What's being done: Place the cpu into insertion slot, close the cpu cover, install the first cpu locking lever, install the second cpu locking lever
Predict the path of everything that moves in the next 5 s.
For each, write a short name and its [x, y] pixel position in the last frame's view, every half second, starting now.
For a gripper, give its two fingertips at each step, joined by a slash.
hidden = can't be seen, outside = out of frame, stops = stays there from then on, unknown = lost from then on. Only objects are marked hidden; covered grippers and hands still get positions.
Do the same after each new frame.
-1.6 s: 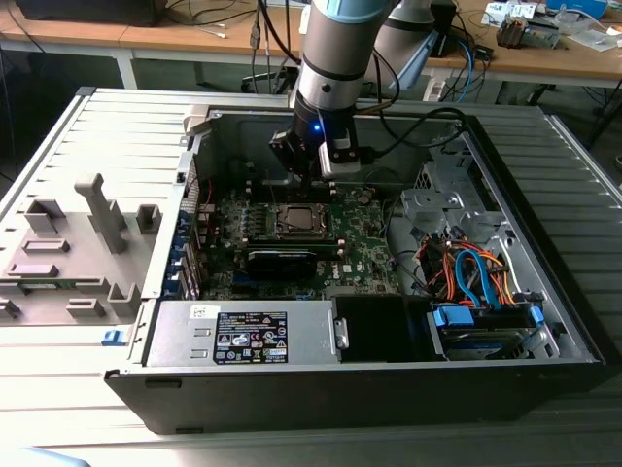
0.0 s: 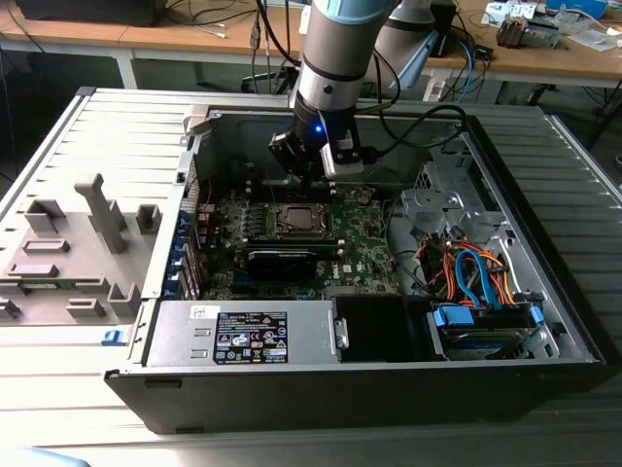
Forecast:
gripper: [305, 194]/[304, 194] [304, 193]/[304, 193] [304, 193]/[303, 193] [303, 195]/[303, 194] [303, 198]/[303, 198] [303, 199]/[302, 199] [305, 199]/[305, 199] [315, 200]/[315, 200] stops

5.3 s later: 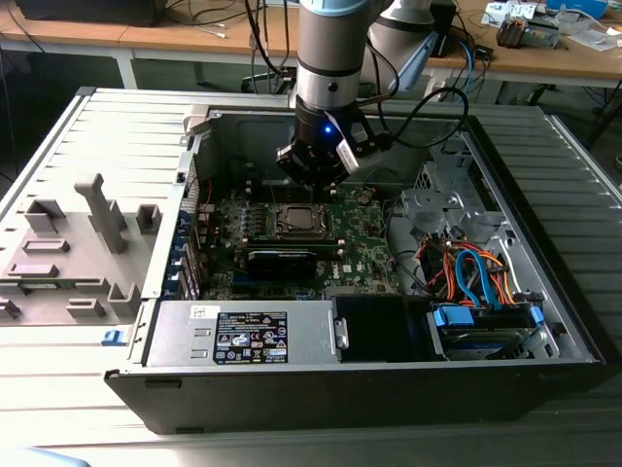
gripper: [317, 201]/[316, 201] [317, 201]/[316, 201] [316, 201]/[315, 201] [314, 201]/[314, 201] [312, 201]/[311, 201] [309, 201]/[308, 201] [306, 201]/[306, 201] [302, 201]/[302, 201] [299, 201]/[298, 201] stops

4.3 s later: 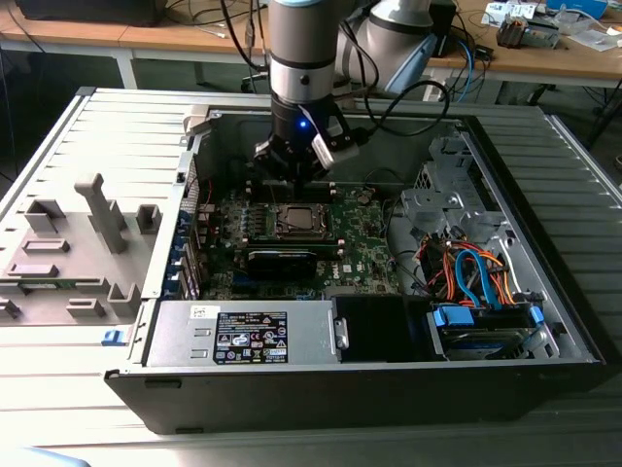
gripper: [299, 198]/[298, 198] [298, 196]/[298, 196] [297, 194]/[296, 194] [291, 194]/[291, 194] [283, 193]/[282, 193] [272, 193]/[272, 193] [260, 193]/[260, 193] [260, 187]/[260, 187] [260, 182]/[260, 182] [261, 181]/[261, 181] [270, 181]/[269, 181]

